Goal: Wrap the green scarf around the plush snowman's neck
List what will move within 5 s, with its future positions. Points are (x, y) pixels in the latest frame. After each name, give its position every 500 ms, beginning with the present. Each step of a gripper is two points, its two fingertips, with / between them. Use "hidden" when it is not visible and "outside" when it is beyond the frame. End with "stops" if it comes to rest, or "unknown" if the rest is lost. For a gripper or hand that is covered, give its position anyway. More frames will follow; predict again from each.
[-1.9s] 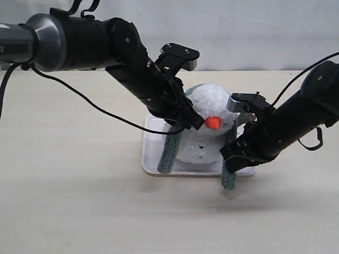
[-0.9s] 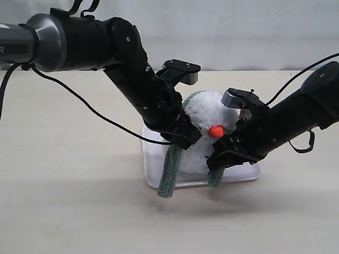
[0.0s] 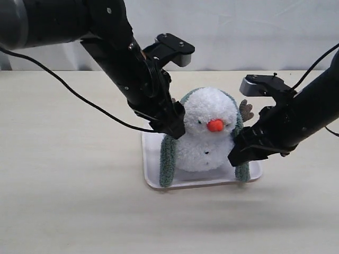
robot's left gripper: (161, 114)/(180, 136) (144, 130)/(164, 152) (159, 74)/(164, 78) (174, 74)/(174, 74) (195, 93)/(195, 93) (194, 99)/(194, 99) (189, 95)/(189, 95) (201, 76)/(201, 76) (202, 84)/(202, 84) (203, 86)/(203, 86) (193, 64)/(193, 64)
robot's right gripper: (229, 163)/(249, 158) (230, 105)/(252, 100) (218, 100)/(239, 96) (218, 103)/(238, 100) (218, 104)/(238, 100) (218, 104)/(238, 100) (232, 98)/(255, 96) (238, 97)/(240, 96) (232, 100)/(234, 100) (228, 117)/(230, 117) (235, 84)/(237, 83)

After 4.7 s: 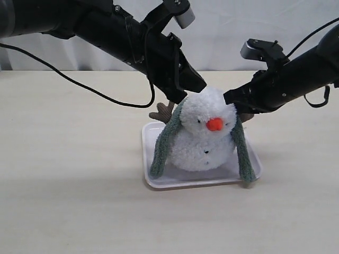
green scarf: (202, 139) (201, 141) (201, 143) (201, 142) (201, 142) (203, 142) (203, 143) (212, 143) (215, 146) (214, 147) (213, 148)
robot's left gripper: (202, 86)/(202, 86) (191, 82)/(191, 82) (188, 104)/(188, 104) (189, 86)/(189, 86) (147, 102)/(147, 102) (157, 128)/(166, 144) (169, 142)/(177, 154) (191, 150)/(191, 150) (198, 154)/(199, 154) (197, 162)/(197, 162) (197, 162)/(197, 162)
robot's right gripper: (229, 112)/(231, 112) (233, 88)/(235, 88) (227, 111)/(228, 111) (232, 95)/(234, 94) (240, 129)/(257, 127) (235, 142)/(251, 136) (233, 147)/(244, 143) (226, 144)/(228, 144) (226, 145)/(231, 144) (236, 154)/(254, 150) (231, 167)/(239, 165)

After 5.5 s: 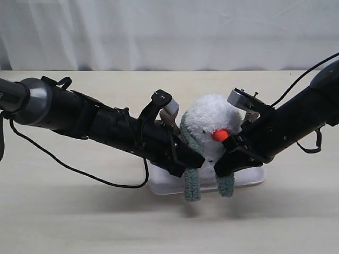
green scarf: (211, 153) (210, 153) (206, 148) (206, 146) (209, 146) stops
robot's left gripper: (201, 163)/(202, 164) (196, 166)/(196, 166) (187, 163)/(199, 180) (187, 126)/(194, 139) (188, 106)/(188, 106) (118, 28)/(118, 28) outside outside outside outside outside
robot's right gripper: (215, 174)/(217, 174) (216, 179)/(218, 179) (213, 183)/(230, 184) (225, 155)/(240, 151) (272, 117)/(274, 114) outside outside outside stops

